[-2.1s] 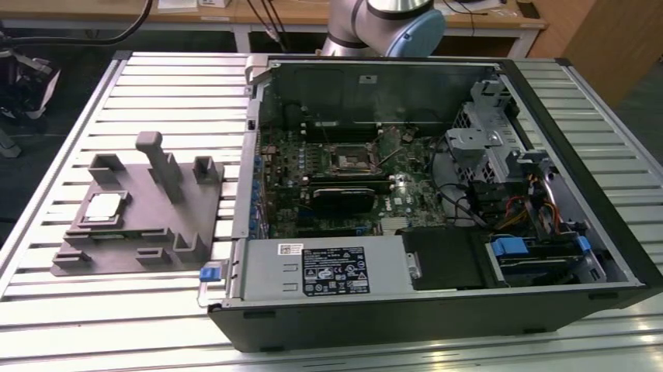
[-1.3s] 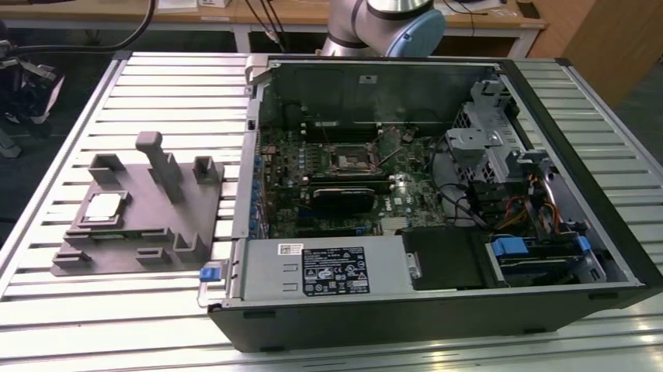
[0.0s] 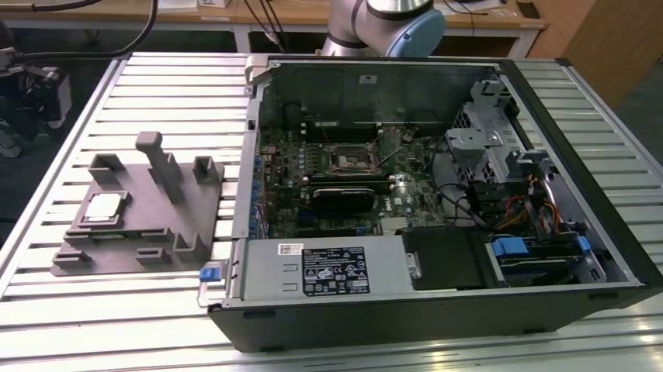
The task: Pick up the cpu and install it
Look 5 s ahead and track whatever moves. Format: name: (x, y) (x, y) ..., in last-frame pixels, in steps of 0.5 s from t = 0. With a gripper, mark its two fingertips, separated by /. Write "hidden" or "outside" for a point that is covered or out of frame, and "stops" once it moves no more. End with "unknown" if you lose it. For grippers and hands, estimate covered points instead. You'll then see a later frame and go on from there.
gripper: (66, 147)/(46, 146) (76, 148)/(38, 146) (82, 149)/(31, 146) (87, 150)/(28, 147) (89, 152)/(30, 149) (91, 155)/(33, 152) (93, 157)/(35, 154) (94, 160)/(38, 157) (97, 163)/(41, 161) (99, 166)/(43, 164) (101, 168)/(45, 168)

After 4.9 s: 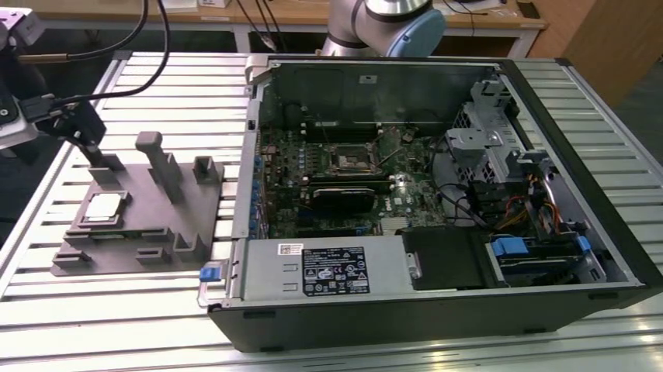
gripper: (101, 168)/(44, 167) (102, 169)/(45, 170) (103, 170)/(46, 171) (103, 171)/(47, 172) (104, 173)/(48, 173) (105, 174)/(49, 177) (107, 176)/(51, 179) (108, 178)/(53, 181) stops

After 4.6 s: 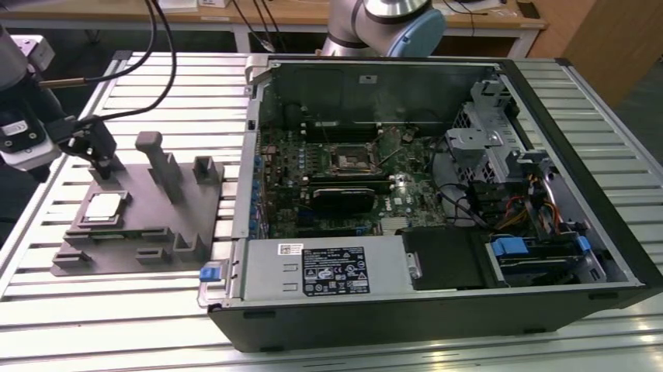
gripper: (110, 181)/(55, 184) (111, 182)/(56, 185) (112, 183)/(57, 186) (113, 184)/(58, 187) (113, 185)/(59, 188) (114, 186)/(61, 189) (116, 188)/(63, 191) (118, 191)/(65, 194) (119, 195)/(67, 198) (121, 198)/(69, 200) (122, 200)/(71, 202)

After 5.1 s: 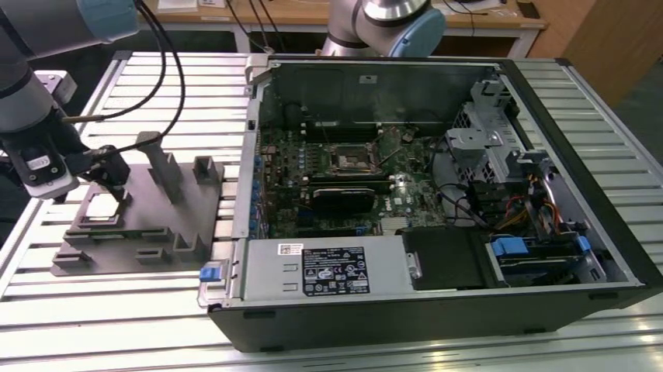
gripper: (122, 201)/(72, 202) (124, 203)/(74, 204) (127, 205)/(77, 206) (129, 207)/(79, 208) (130, 208)/(81, 209) (129, 210)/(84, 210) (127, 210)/(88, 211) stops

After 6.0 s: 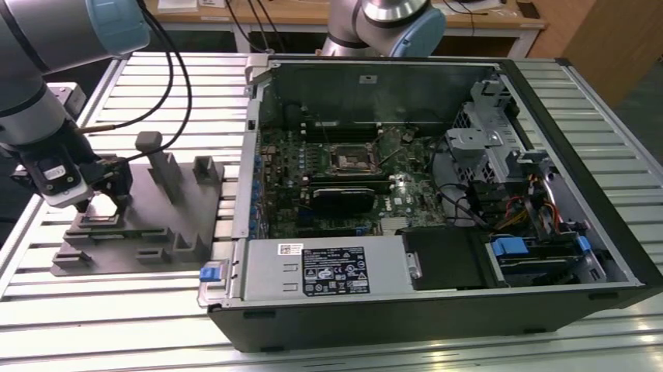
silver square CPU: (104, 206) (103, 206) (102, 206) (102, 206) (102, 206) (102, 206) (100, 204) (98, 201) (96, 199) (92, 195) (89, 190)
gripper: (126, 210)/(91, 212) (126, 210)/(91, 212) (125, 210)/(90, 212) (123, 211)/(93, 212) (123, 211)/(94, 212) (122, 210)/(94, 212) (122, 209)/(92, 211) (120, 207)/(90, 209) (118, 205)/(88, 206) (116, 201)/(85, 203) (113, 198)/(82, 199)

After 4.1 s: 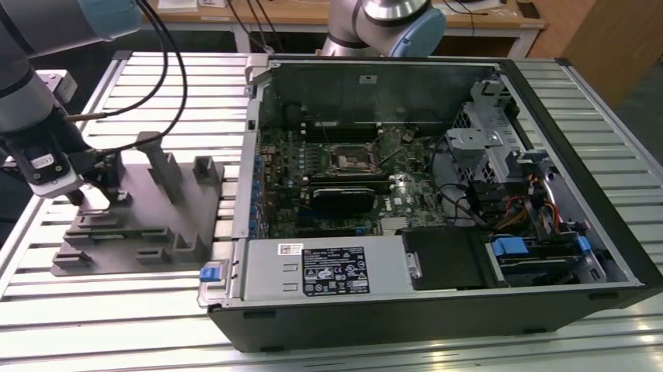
silver square CPU: (95, 198) (92, 194) (88, 189) (85, 186) (83, 184) (81, 182) (80, 181) (79, 179) stops
gripper: (118, 204)/(88, 206) (115, 201)/(85, 202) (112, 197)/(81, 198) (109, 193)/(77, 194) (107, 191)/(76, 192) (106, 189)/(74, 191) (105, 188)/(73, 189) (104, 187)/(72, 188) stops

